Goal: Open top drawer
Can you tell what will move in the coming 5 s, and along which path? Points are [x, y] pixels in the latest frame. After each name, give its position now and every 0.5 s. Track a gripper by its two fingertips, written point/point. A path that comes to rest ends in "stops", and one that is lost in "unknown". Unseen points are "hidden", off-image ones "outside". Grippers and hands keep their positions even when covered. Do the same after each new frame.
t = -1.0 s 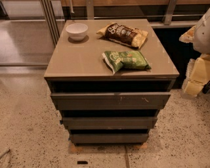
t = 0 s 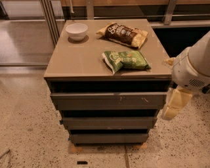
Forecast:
robot gripper with yellow fingers: [163, 62]/[166, 118] [151, 78]/[153, 127] [146, 85]/[147, 131] [142, 89]/[143, 133] [138, 89]/[140, 132] [135, 89]/[137, 131] [133, 89]/[134, 128] [131, 88]/[132, 125] [129, 85]/[130, 120] [127, 85]/[128, 118] [127, 86]/[128, 118]

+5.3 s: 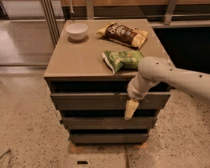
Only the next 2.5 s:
dark gray top drawer: [111, 100] [111, 100] [111, 101] [111, 103] [111, 106] [111, 108]
robot gripper with yellow fingers: [126, 86]/[127, 118] [126, 86]/[128, 119] [127, 88]/[129, 121] [129, 90]/[130, 124] [130, 94]/[132, 129] [132, 97]/[134, 132]

